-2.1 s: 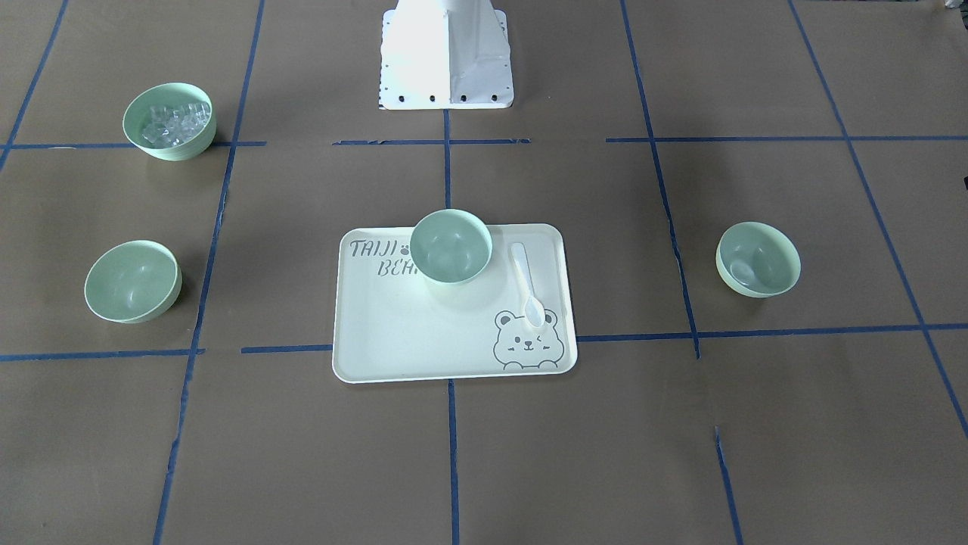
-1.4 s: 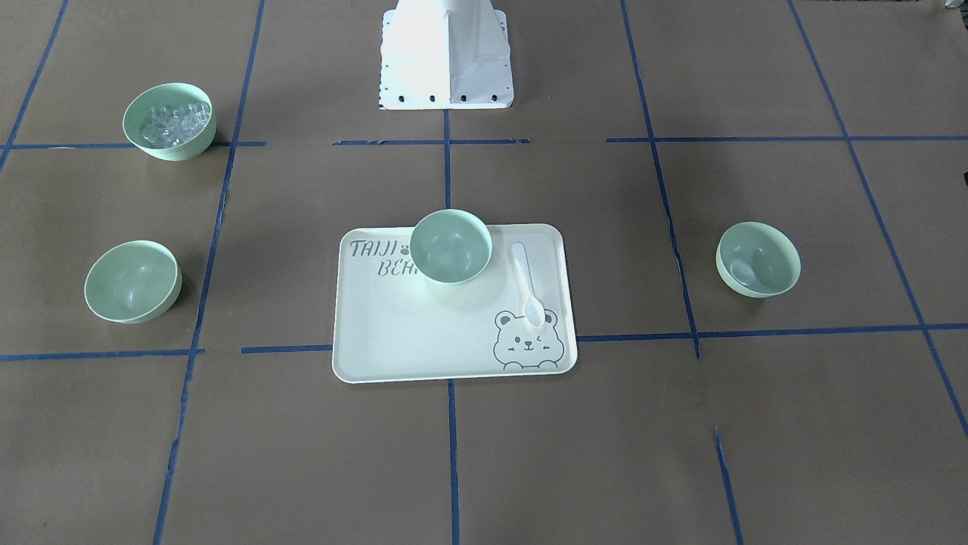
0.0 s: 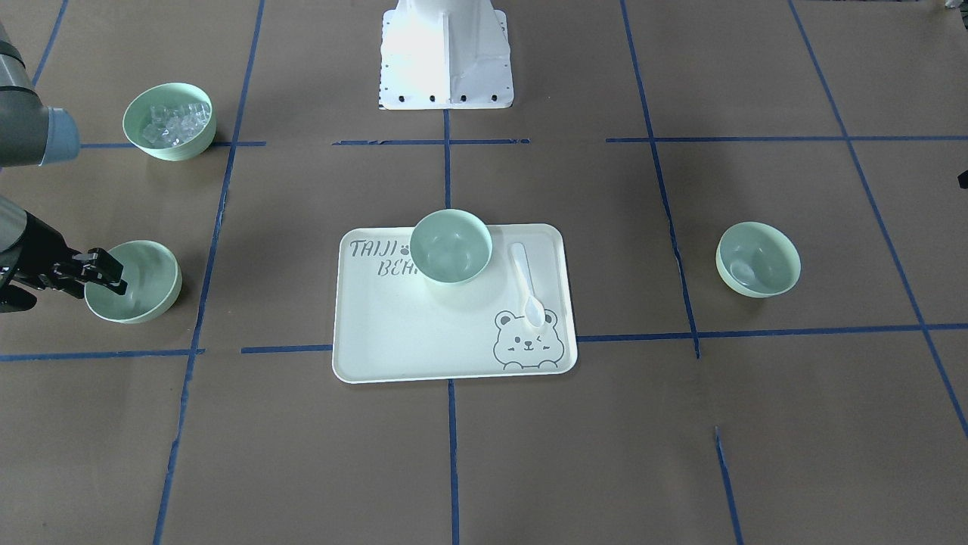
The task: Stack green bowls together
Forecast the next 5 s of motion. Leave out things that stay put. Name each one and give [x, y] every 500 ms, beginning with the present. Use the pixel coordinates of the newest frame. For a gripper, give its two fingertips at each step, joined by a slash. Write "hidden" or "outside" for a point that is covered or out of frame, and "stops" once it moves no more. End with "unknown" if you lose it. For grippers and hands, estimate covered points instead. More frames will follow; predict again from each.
green bowl: [133, 282] [234, 270] [334, 258] [403, 250] [430, 246] [452, 242] stops
green bowl: [758, 259] [758, 259] [758, 259] [758, 259] [758, 259] [758, 259] [758, 259] [758, 259] [758, 259] [758, 259] [661, 254]
robot's left gripper: outside/[959, 186] outside/[959, 185] outside/[954, 183] outside/[954, 184] outside/[954, 184] outside/[954, 184] [960, 217]/[907, 194] [853, 258]/[801, 250] [821, 271]/[774, 266] [794, 271]/[764, 267] [741, 271]/[739, 270]
robot's right gripper: [129, 288]/[82, 292] [126, 292]/[121, 292] [259, 280]/[257, 280] [406, 242]/[404, 242] [424, 233]/[422, 233] [429, 240]/[411, 239] [407, 255]/[363, 248] [249, 283]/[207, 272] [215, 285]/[172, 277] stops

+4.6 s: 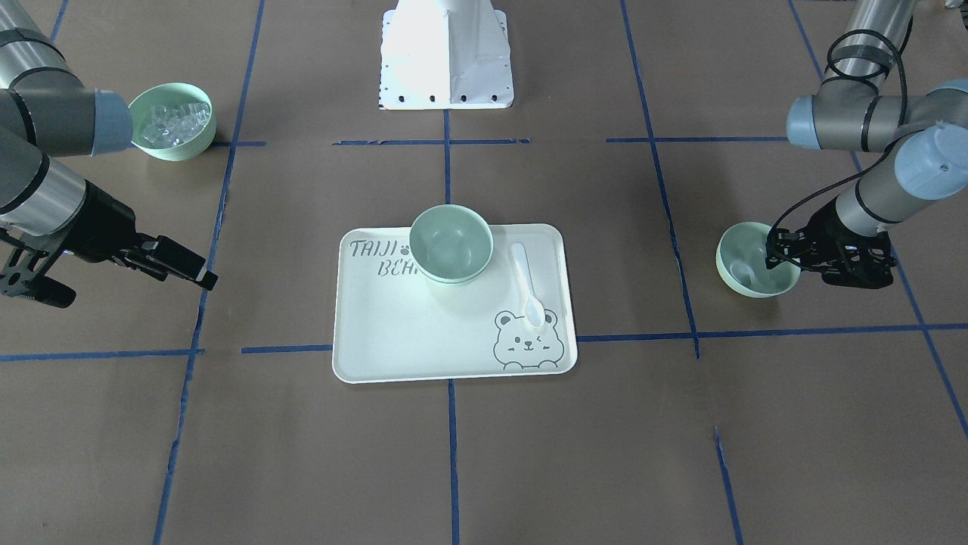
green bowl: [758, 259] [645, 253] [543, 244] [470, 227] [442, 223] [448, 232] [452, 239] stops
robot's left gripper: [790, 271]/[764, 267] [725, 272]/[723, 272] [534, 233]/[532, 233] [472, 219]/[470, 219] [478, 223]/[476, 223] [482, 227]/[479, 227] [495, 225]/[463, 226] [570, 226]/[519, 220] [772, 242]/[715, 227] outside/[920, 222] outside
robot's right gripper: [215, 284]/[172, 276] [213, 284]/[170, 276] [202, 290]/[159, 280] [199, 292]/[156, 282] [199, 292]/[157, 282] [199, 292]/[156, 282] [196, 293]/[154, 283] [150, 303]/[108, 294] [21, 336]/outside outside outside

